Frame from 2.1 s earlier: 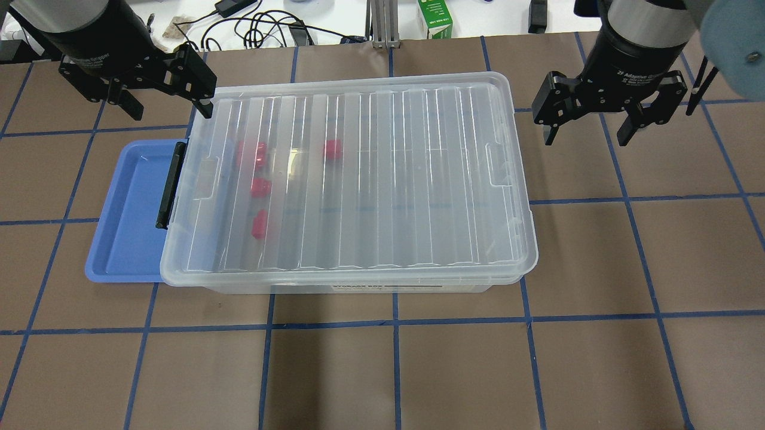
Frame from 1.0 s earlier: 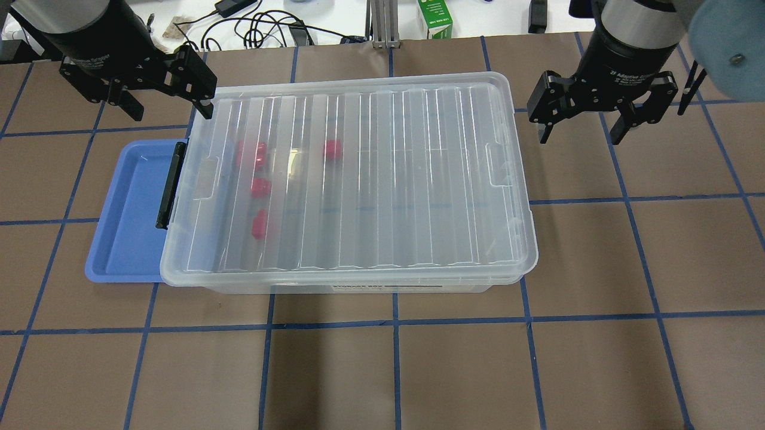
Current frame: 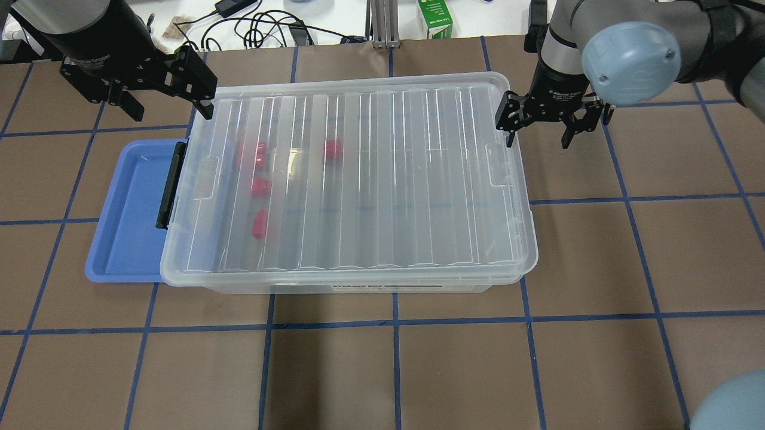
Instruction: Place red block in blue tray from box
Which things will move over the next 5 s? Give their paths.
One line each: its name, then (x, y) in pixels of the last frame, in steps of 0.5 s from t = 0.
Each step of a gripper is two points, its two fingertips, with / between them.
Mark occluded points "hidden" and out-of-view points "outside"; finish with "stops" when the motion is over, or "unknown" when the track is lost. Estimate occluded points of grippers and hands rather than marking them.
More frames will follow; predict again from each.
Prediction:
clear plastic box lid: (351, 179) (358, 177) (367, 176) (401, 175) (431, 174) (452, 174) (462, 173) stops
robot's left gripper: (144, 116)/(208, 114) (144, 115)/(208, 114) (144, 115)/(208, 113) (144, 115)/(208, 113) (144, 116)/(209, 114) (145, 116)/(209, 115) (148, 118)/(211, 116) (163, 139)/(223, 138) (199, 181)/(249, 181) (214, 197)/(261, 197) (222, 203)/(267, 203)
robot's right gripper: (512, 143)/(563, 144) (512, 143)/(562, 145) (522, 141)/(573, 140) (559, 136)/(610, 134) (582, 134)/(634, 131) (607, 134)/(659, 129) (616, 134)/(669, 130) (617, 131)/(670, 126) (633, 116)/(694, 111) (650, 107)/(722, 104) (615, 114)/(685, 109)

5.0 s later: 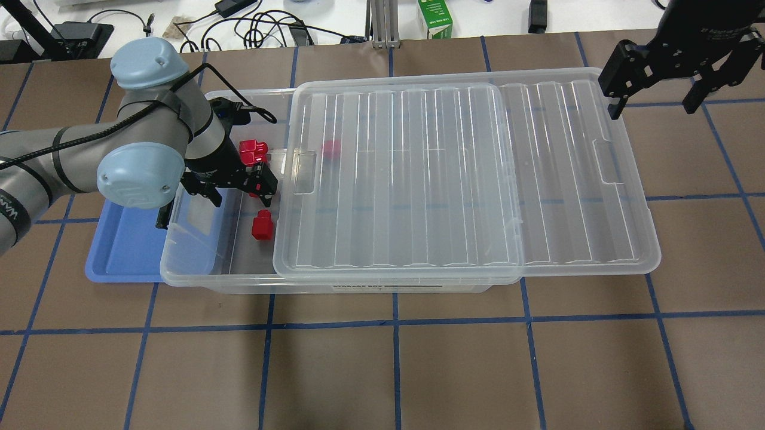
red block: (262, 225) (262, 225) (262, 225) (262, 225) (262, 225) (262, 225) (260, 225) (253, 217) (238, 191) (194, 153) (162, 162)
robot's left gripper: (222, 203)/(267, 202) (227, 212)/(271, 212) (234, 221)/(276, 220) (241, 226)/(282, 225) (244, 233)/(285, 231) (248, 237)/(284, 235) (254, 232)/(270, 232) (249, 223)/(265, 222) (233, 197)/(250, 196) (194, 159)/(213, 158) (112, 154)/(130, 153)
robot's right gripper: (616, 114)/(686, 109) (609, 117)/(679, 110) (612, 114)/(683, 107) (613, 115)/(684, 108) (611, 116)/(683, 109) (611, 116)/(682, 110) (611, 117)/(682, 110) (611, 117)/(682, 111) (611, 117)/(682, 111) (612, 117)/(684, 110) (632, 115)/(704, 110)

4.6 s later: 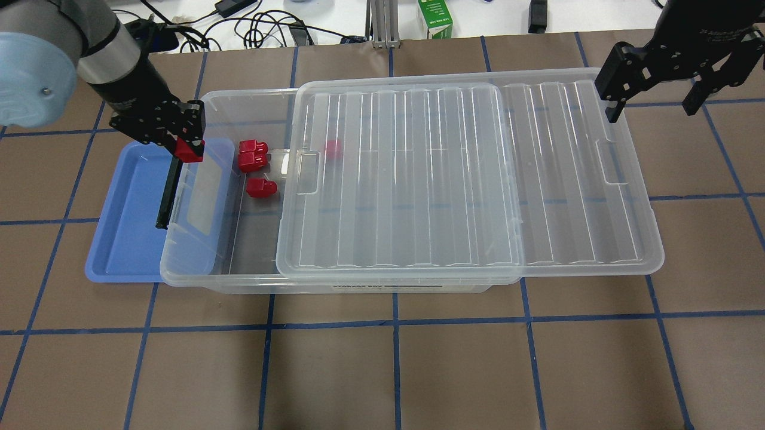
clear plastic box lid: (469, 173) (469, 173) (469, 173) (469, 173) (469, 173) (469, 173) (456, 174) (437, 175) (403, 176) (373, 178) (359, 178)
red block: (188, 148) (157, 164) (127, 179) (135, 197) (147, 208) stops
robot's left gripper: (184, 155)/(203, 154) (103, 157)/(120, 156) (107, 184)/(121, 185) (130, 204)/(143, 205) (136, 214)/(155, 214) (109, 193)/(147, 194) (93, 141)/(139, 141) (139, 110)/(198, 114) (155, 121)/(217, 129) (141, 120)/(204, 125) (136, 118)/(199, 122)
robot's right gripper: (613, 117)/(684, 110) (641, 115)/(713, 111) (678, 135)/(746, 138) (659, 157)/(720, 160) (654, 174)/(713, 172) (647, 184)/(704, 182) (638, 183)/(694, 182) (612, 180)/(667, 181) (581, 179)/(635, 181) (552, 183)/(606, 186) (538, 185)/(591, 188)

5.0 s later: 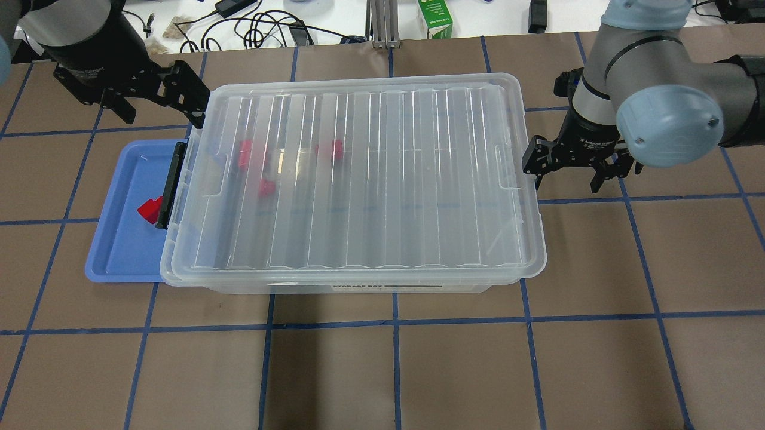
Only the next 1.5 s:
robot's right gripper: (538, 185)/(592, 188) (543, 159)/(599, 162) (564, 110)/(631, 112) (547, 121)/(615, 121)

